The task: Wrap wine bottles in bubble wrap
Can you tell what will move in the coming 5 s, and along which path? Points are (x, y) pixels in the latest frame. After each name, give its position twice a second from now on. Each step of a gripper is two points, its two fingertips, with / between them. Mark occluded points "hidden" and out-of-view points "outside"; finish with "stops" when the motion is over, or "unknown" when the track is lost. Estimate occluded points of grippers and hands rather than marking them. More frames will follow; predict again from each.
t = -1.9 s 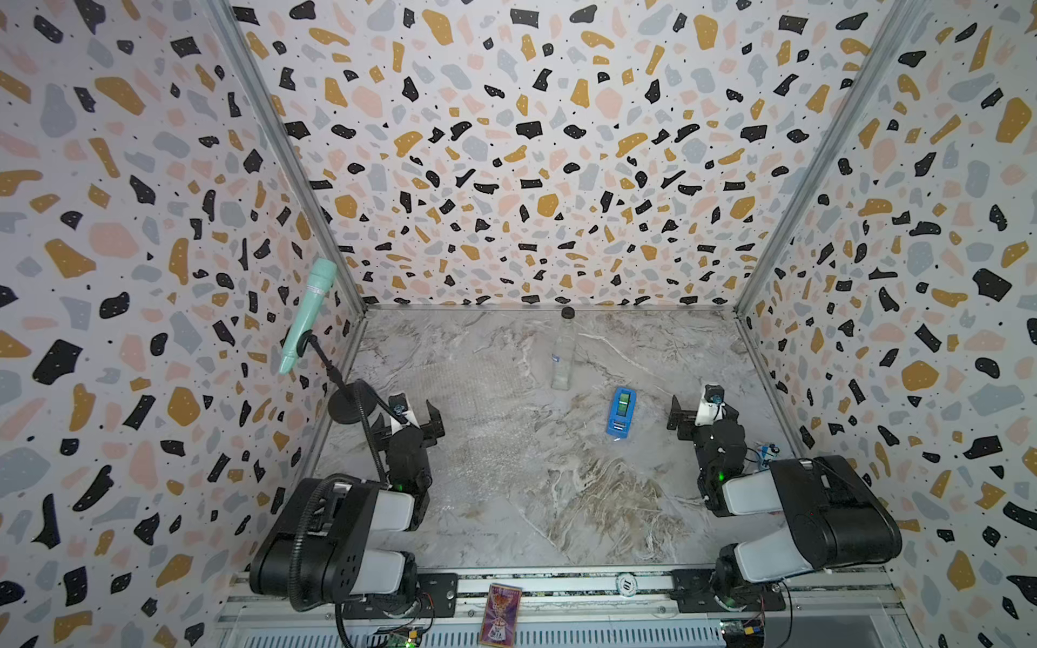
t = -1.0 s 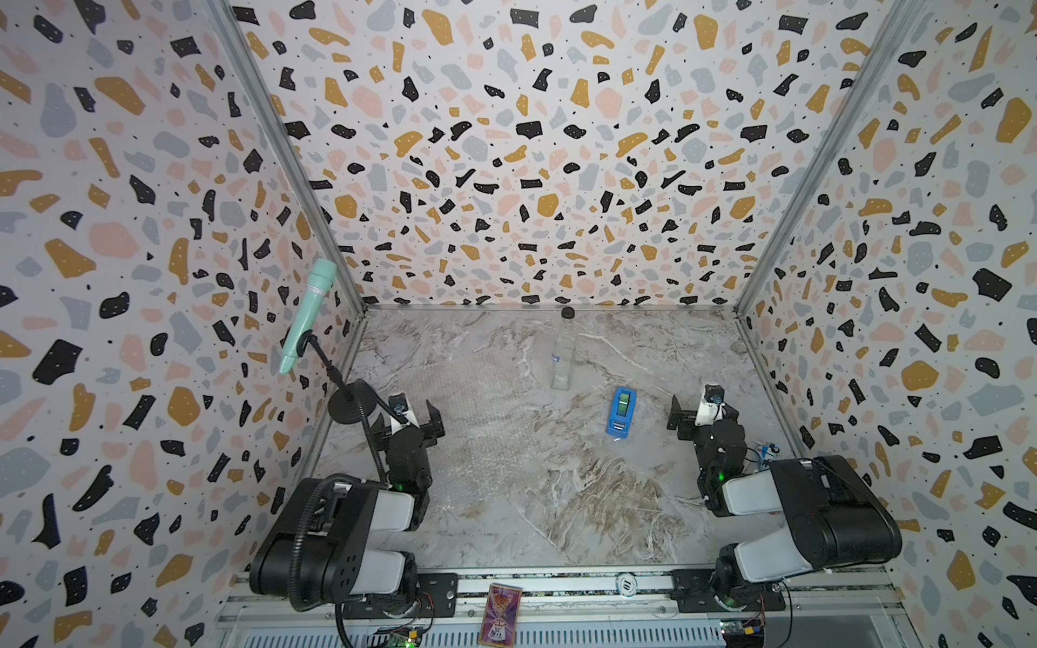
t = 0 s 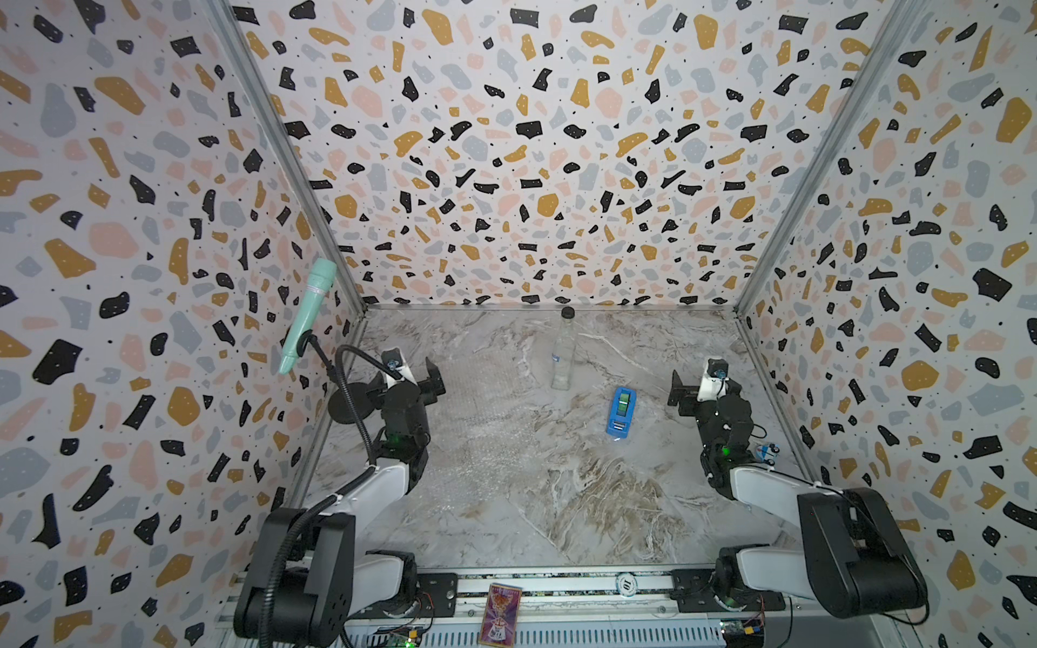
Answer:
clear glass wine bottle: (564, 352) (564, 352) (564, 352) (563, 352) (561, 354) (569, 353) (583, 350) (595, 346) (568, 360) (565, 363) (558, 378)
left gripper: (378, 371)/(428, 358) (468, 376)/(478, 397) (487, 377)/(496, 397) (498, 377)/(506, 396) (500, 377)/(507, 396) (510, 380)/(516, 398) (527, 385)/(532, 404) (542, 386)/(546, 406) (452, 411)/(459, 427) (428, 433)/(437, 449) (464, 452)/(471, 468)
right gripper: (674, 371)/(731, 379) (584, 386)/(608, 410) (571, 372)/(593, 393) (563, 365)/(582, 375) (560, 366)/(574, 356) (565, 365)/(579, 349) (577, 364)/(592, 348) (587, 363)/(603, 347) (562, 387)/(583, 372) (560, 389)/(582, 376) (559, 407)/(582, 392)

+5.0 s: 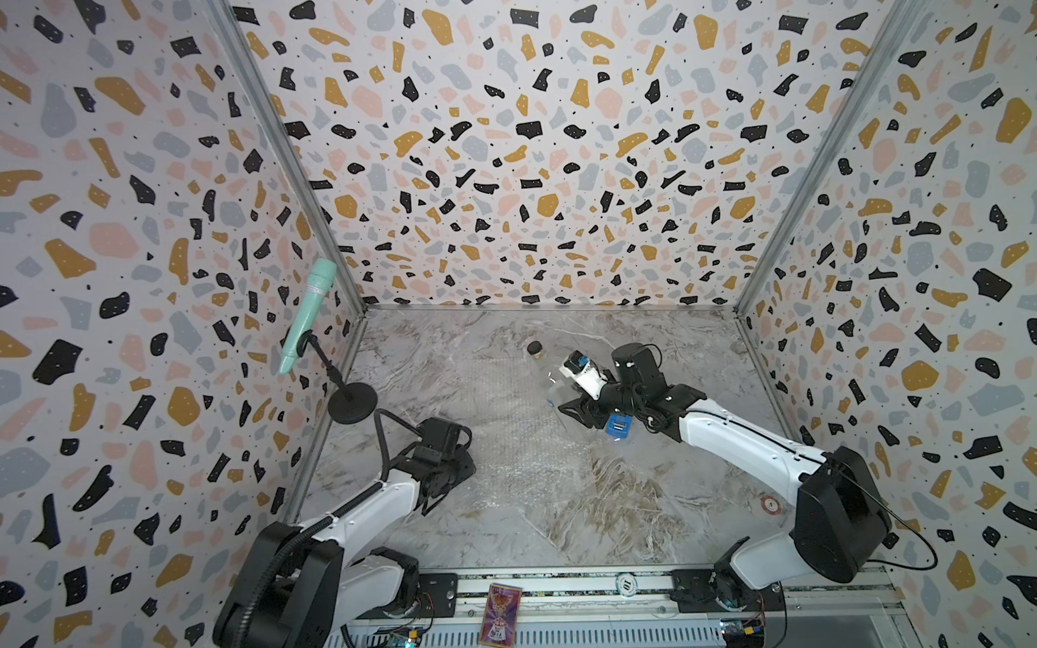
clear glass wine bottle: (557, 379) (520, 431) (513, 455) (512, 450) (528, 450) stops
left gripper: (467, 454)/(473, 470) (452, 439)/(460, 454) (441, 445)/(443, 460) (438, 441)/(446, 455) (434, 437)/(444, 455) (441, 434)/(450, 452) (493, 420)/(495, 442) (544, 407)/(540, 431) (557, 413)/(549, 436) (571, 419)/(561, 440) (569, 416)/(556, 438)
right gripper: (559, 408)/(582, 394) (527, 455)/(548, 437) (505, 478)/(514, 448) (514, 470)/(518, 441) (525, 471)/(520, 442) (528, 477)/(524, 450) (554, 470)/(556, 483) (580, 463)/(588, 517) (576, 469)/(586, 520) stops

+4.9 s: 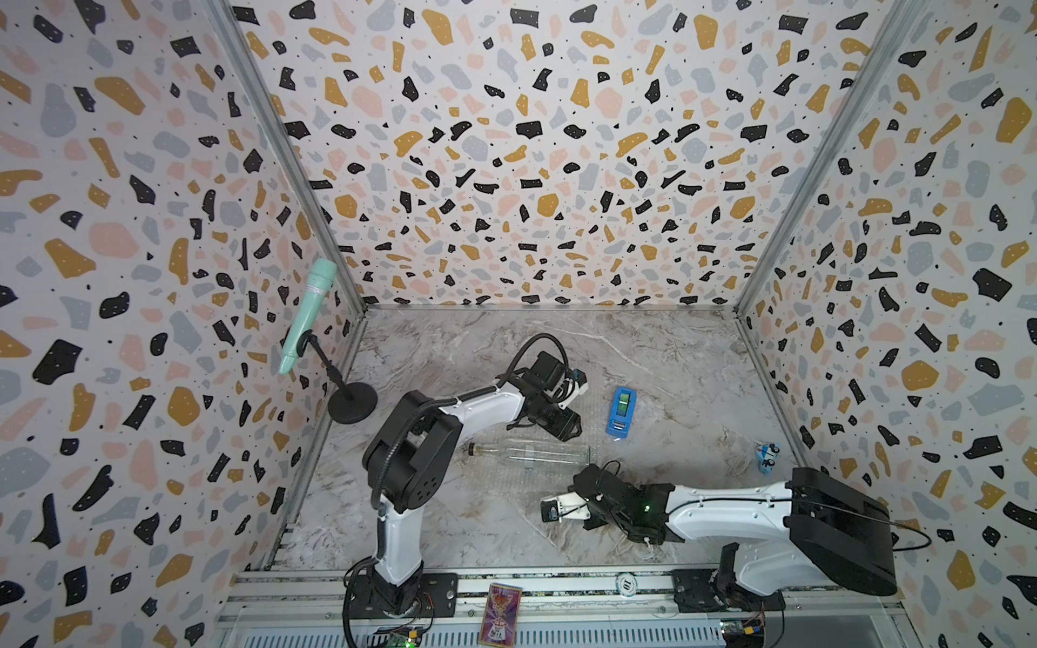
clear glass wine bottle: (531, 454) (533, 454) (533, 455) (533, 455) (533, 454) (533, 450) (533, 444) (535, 437) stops
clear bubble wrap sheet: (512, 450) (512, 450) (512, 450) (512, 450) (513, 449) (516, 444) (519, 438) (522, 432) (525, 429) stops
left gripper: (580, 420)/(569, 441) (531, 406)/(514, 433) (525, 421)/(509, 449) (529, 426)/(512, 453) (535, 454)/(517, 479) (546, 454)/(531, 474) (554, 454)/(542, 473) (555, 457)/(539, 480) (560, 447)/(543, 472) (558, 430)/(543, 455) (562, 420)/(546, 444)
right gripper: (574, 481)/(585, 525) (586, 466)/(591, 514) (575, 484)/(586, 537) (575, 486)/(590, 532) (591, 466)/(594, 514) (597, 461)/(597, 498) (601, 452)/(598, 480) (586, 439)/(590, 464) (581, 430)/(592, 459) (579, 426)/(596, 454) (591, 396)/(607, 419)

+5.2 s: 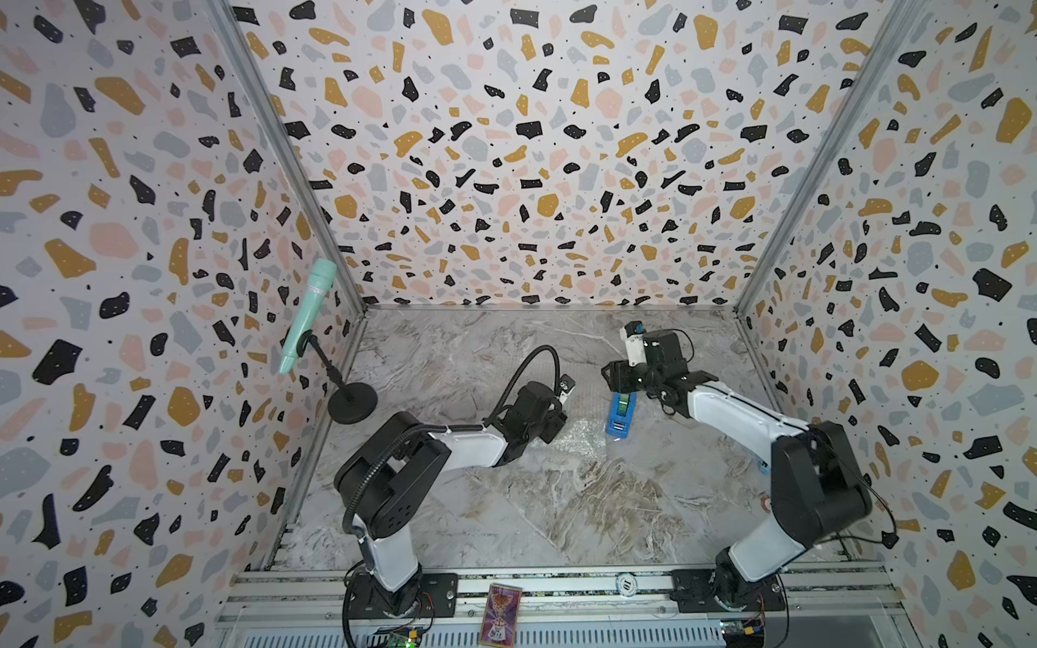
left gripper: (565, 418)/(549, 441) (569, 415)/(551, 437) (574, 415)/(556, 436) (565, 410)/(549, 431) (565, 407)/(553, 426) (565, 410)/(553, 429) (563, 408)/(550, 427) (557, 406)/(544, 424) (536, 413)/(521, 430) (521, 428)/(506, 452) (533, 425)/(528, 469)
right gripper: (603, 371)/(616, 390) (587, 374)/(596, 387) (577, 374)/(588, 386) (572, 386)/(587, 400) (577, 444)/(606, 470) (570, 441)/(580, 491) (562, 437)/(567, 473) (557, 433)/(559, 457) (560, 431)/(570, 451) (557, 434)/(583, 448) (556, 432)/(582, 445)

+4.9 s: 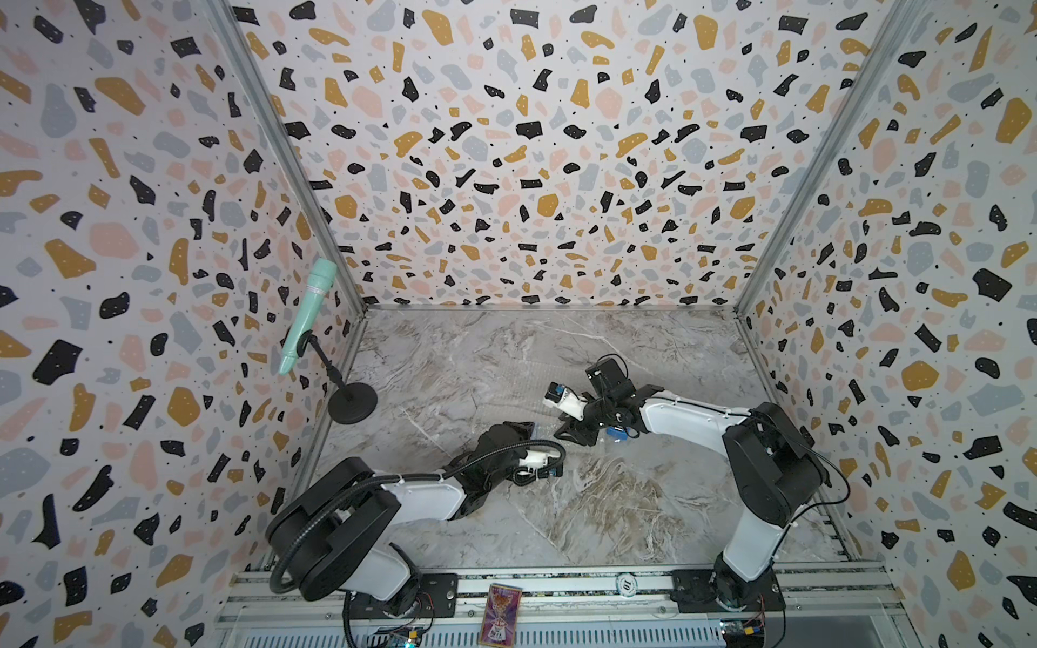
clear glass wine bottle: (540, 444) (541, 446) (541, 447) (542, 452) (544, 460) stops
clear bubble wrap sheet: (535, 434) (536, 436) (536, 437) (537, 441) (540, 446) (545, 456) (548, 461) stops
left gripper: (531, 426)/(527, 470) (541, 416)/(538, 463) (543, 418)/(540, 465) (541, 429)/(540, 474) (543, 431)/(541, 481) (558, 423)/(540, 481) (558, 437)/(541, 481) (552, 452)/(544, 481) stops
right gripper: (556, 433)/(582, 446) (561, 429)/(583, 444) (570, 416)/(598, 431) (566, 406)/(582, 422) (562, 403)/(574, 421) (568, 415)/(582, 432) (577, 417)/(589, 434) (588, 411)/(602, 434) (605, 404)/(627, 438) (594, 456)/(608, 514) (582, 461)/(596, 522)

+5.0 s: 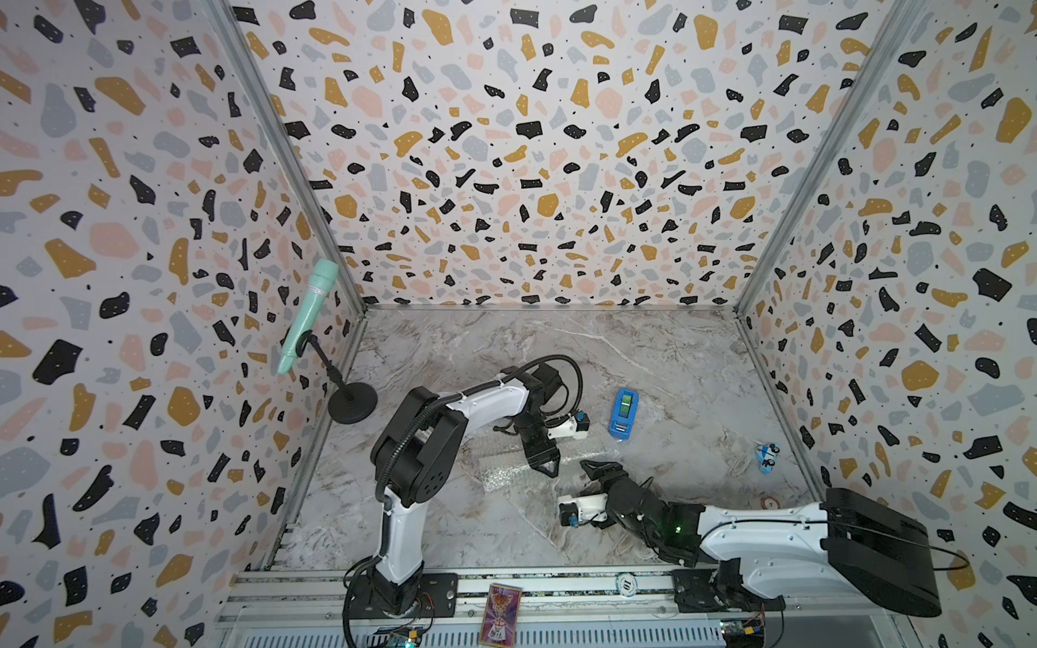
clear glass wine bottle: (546, 467) (546, 468) (546, 468) (543, 463) (540, 454) (538, 448) stops
clear bubble wrap sheet: (544, 467) (544, 468) (544, 468) (541, 463) (539, 454) (537, 448) stops
left gripper: (557, 455)/(551, 478) (557, 455)/(551, 478) (556, 453)/(548, 473) (550, 451)/(538, 470) (532, 446)/(513, 466) (526, 442)/(504, 459) (530, 439)/(508, 451) (535, 435)/(513, 444) stops
right gripper: (582, 462)/(596, 523) (580, 448)/(589, 506) (573, 444)/(582, 497) (567, 440)/(577, 490) (569, 435)/(574, 482) (566, 438)/(575, 473) (560, 446)/(578, 464) (553, 455)/(581, 455) stops

